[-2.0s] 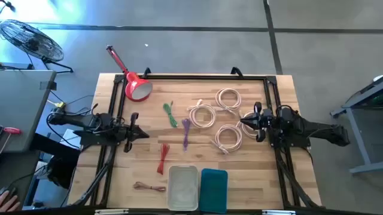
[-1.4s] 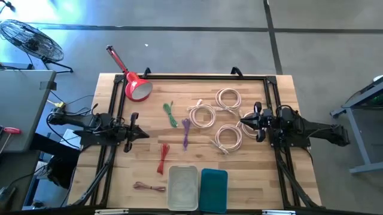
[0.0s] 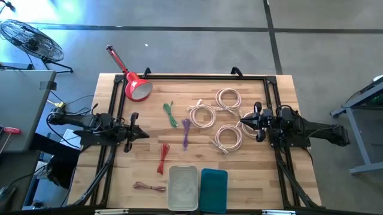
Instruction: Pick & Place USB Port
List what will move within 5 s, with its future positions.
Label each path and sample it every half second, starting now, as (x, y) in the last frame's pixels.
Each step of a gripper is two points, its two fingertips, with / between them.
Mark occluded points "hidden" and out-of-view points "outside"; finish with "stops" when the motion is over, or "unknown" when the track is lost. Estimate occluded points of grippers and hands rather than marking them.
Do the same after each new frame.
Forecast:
robot's left gripper: (149, 137)/(149, 137) (149, 137)/(149, 137) (149, 137)/(149, 137) (149, 137)/(149, 137) (149, 137)/(149, 137) (149, 137)/(149, 137) (150, 132)/(150, 132) (151, 124)/(151, 124) (151, 123)/(151, 123) (151, 125)/(151, 125) (150, 119)/(151, 121)
robot's right gripper: (240, 121)/(240, 120) (240, 121)/(240, 120) (240, 120)/(240, 120) (240, 122)/(240, 122) (241, 124)/(241, 124) (240, 123)/(240, 123) (240, 121)/(240, 120) (240, 115)/(240, 115) (232, 115)/(232, 114) (230, 113)/(231, 112) (231, 112)/(232, 106)

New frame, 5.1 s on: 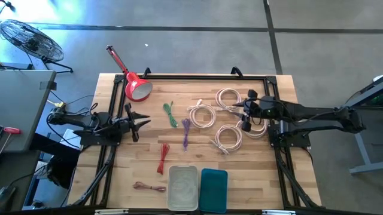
coiled white cable: (227, 139) (227, 139) (227, 139) (227, 139) (224, 138) (220, 137) (216, 137) (210, 134) (204, 132) (199, 131) (198, 132)
robot's left gripper: (150, 117)/(151, 121) (150, 118)/(151, 124) (149, 118)/(151, 124) (150, 119)/(151, 125) (150, 120)/(151, 126) (150, 121)/(151, 127) (147, 120)/(148, 126) (157, 118)/(158, 125) (175, 119)/(176, 126) (188, 130)/(188, 138) (189, 131)/(188, 139)
robot's right gripper: (230, 112)/(232, 106) (233, 107)/(235, 100) (235, 125)/(235, 119) (233, 132)/(233, 126) (228, 132)/(228, 129) (225, 130)/(225, 130) (214, 125)/(214, 125) (208, 121)/(208, 121) (201, 124)/(201, 124) (198, 129)/(198, 128) (196, 130)/(196, 130)

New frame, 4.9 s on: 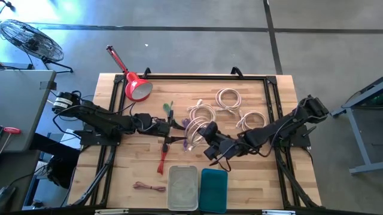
coiled white cable: (197, 132) (199, 130) (199, 126) (198, 131) (194, 140) (184, 164) (181, 178) (182, 184) (184, 183) (185, 180) (185, 180)
robot's left gripper: (189, 131)/(188, 138) (188, 134)/(188, 135) (188, 132)/(188, 133) (187, 133)/(187, 133) (182, 139)/(182, 139) (173, 164)/(173, 164) (169, 172)/(169, 172) (172, 181)/(172, 182) (175, 182)/(175, 182) (178, 177)/(176, 182) (181, 180)/(177, 187)
robot's right gripper: (196, 130)/(196, 129) (196, 129)/(196, 129) (199, 134)/(199, 129) (206, 133)/(208, 127) (216, 140)/(217, 130) (218, 139)/(219, 129) (219, 143)/(219, 133) (220, 147)/(219, 137) (220, 150)/(220, 141) (222, 154)/(221, 145) (225, 159)/(224, 149)

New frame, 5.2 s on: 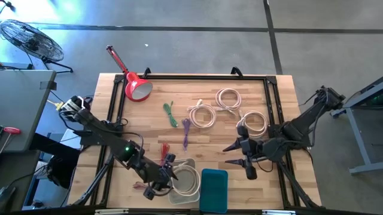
red cable bundle: (163, 158) (163, 158) (163, 158) (163, 158) (163, 158) (163, 157) (163, 156) (162, 153) (170, 145) (183, 144) (193, 164)
robot's left gripper: (178, 180)/(174, 188) (163, 157)/(163, 164) (154, 149)/(157, 155) (160, 151)/(162, 156) (161, 156)/(163, 162) (164, 158)/(167, 164) (165, 160)/(165, 160) (158, 150)/(158, 150) (165, 149)/(165, 149) (179, 143)/(179, 143) (194, 164)/(194, 165)
robot's right gripper: (225, 162)/(223, 152) (222, 166)/(220, 156) (221, 166)/(220, 156) (222, 166)/(220, 156) (222, 165)/(220, 156) (222, 165)/(221, 156) (222, 165)/(221, 156) (222, 165)/(221, 156) (222, 165)/(221, 156) (222, 165)/(220, 156) (209, 166)/(208, 157)

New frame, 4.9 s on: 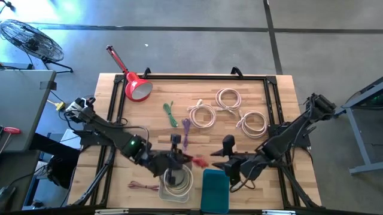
red cable bundle: (193, 159) (193, 181) (199, 179) (204, 175) (204, 171) (209, 177) (213, 180) (216, 182) (220, 187) (222, 191) (222, 195)
robot's left gripper: (193, 159)/(193, 159) (195, 177)/(195, 178) (203, 174)/(202, 174) (205, 171)/(205, 172) (201, 168)/(200, 170) (195, 174)/(194, 175) (194, 174)/(193, 175) (195, 170)/(193, 175) (195, 158)/(193, 166) (194, 158)/(192, 165) (193, 156)/(191, 163)
robot's right gripper: (211, 163)/(210, 154) (209, 185)/(207, 176) (207, 186)/(203, 177) (205, 181)/(204, 179) (208, 176)/(208, 176) (219, 183)/(219, 182) (220, 182)/(220, 181) (220, 183)/(220, 183) (223, 188)/(223, 188) (225, 190)/(225, 190) (224, 193)/(224, 193)

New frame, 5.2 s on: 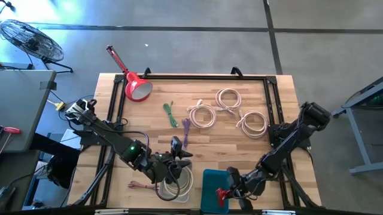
red cable bundle: (221, 196) (220, 194) (218, 192) (218, 190) stops
robot's right gripper: (224, 198)/(224, 198) (221, 197)/(220, 195) (222, 200)/(220, 192) (222, 189)/(220, 181) (222, 191)/(218, 182) (240, 147)/(242, 139) (248, 137)/(250, 130) (251, 136)/(253, 130) (250, 137)/(251, 132) (250, 135)/(250, 134) (246, 134)/(246, 134)

